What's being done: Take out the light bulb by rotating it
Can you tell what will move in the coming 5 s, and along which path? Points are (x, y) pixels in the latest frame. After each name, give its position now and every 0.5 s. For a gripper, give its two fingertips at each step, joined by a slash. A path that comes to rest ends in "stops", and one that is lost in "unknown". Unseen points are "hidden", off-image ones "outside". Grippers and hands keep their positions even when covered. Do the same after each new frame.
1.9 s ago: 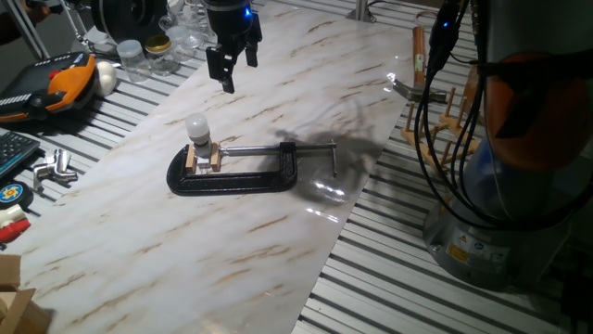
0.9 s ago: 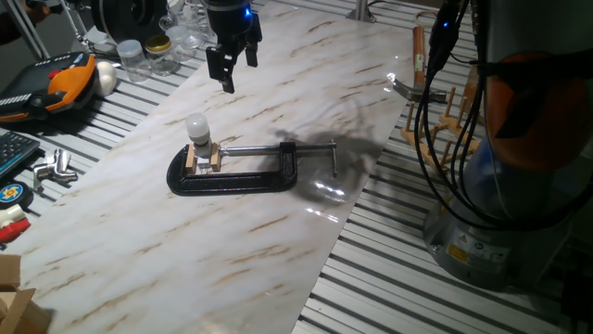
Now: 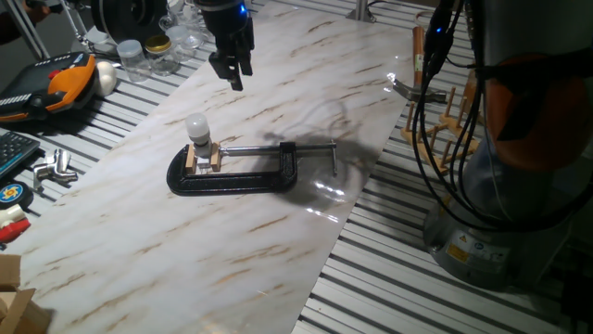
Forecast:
black two-finger gripper: (238, 88)/(247, 74) (241, 84)/(245, 80) (242, 83)/(244, 82) (231, 93)/(234, 91) (221, 100)/(224, 98) (210, 105)/(213, 103) (206, 108)/(209, 106) (206, 108)/(208, 106) (206, 108)/(208, 106) (202, 108)/(204, 106) (195, 108)/(197, 106)

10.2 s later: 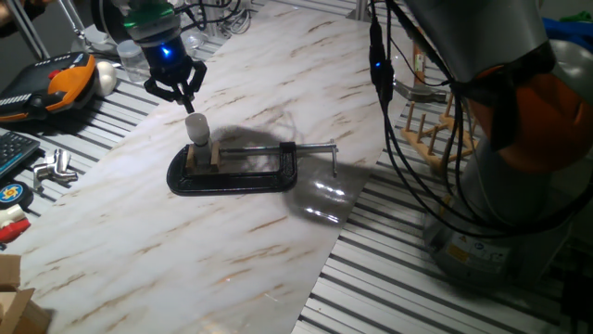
black two-finger gripper: (189, 112)/(192, 111) (189, 112)/(191, 112) (188, 113)/(191, 113) (187, 113)/(190, 113) (186, 112)/(190, 113) (184, 110)/(191, 114) (180, 106)/(196, 115) (177, 101)/(199, 117) (179, 100)/(198, 118) (183, 97)/(195, 119) (186, 96)/(191, 119)

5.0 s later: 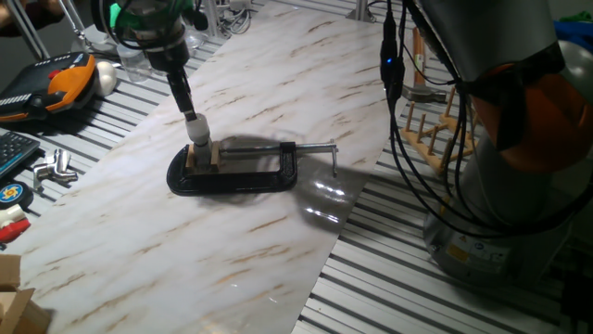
black two-finger gripper: (186, 96)/(191, 119) (190, 96)/(188, 120) (193, 97)/(185, 120) (195, 101)/(186, 123) (197, 104)/(188, 127) (198, 108)/(190, 130) stops

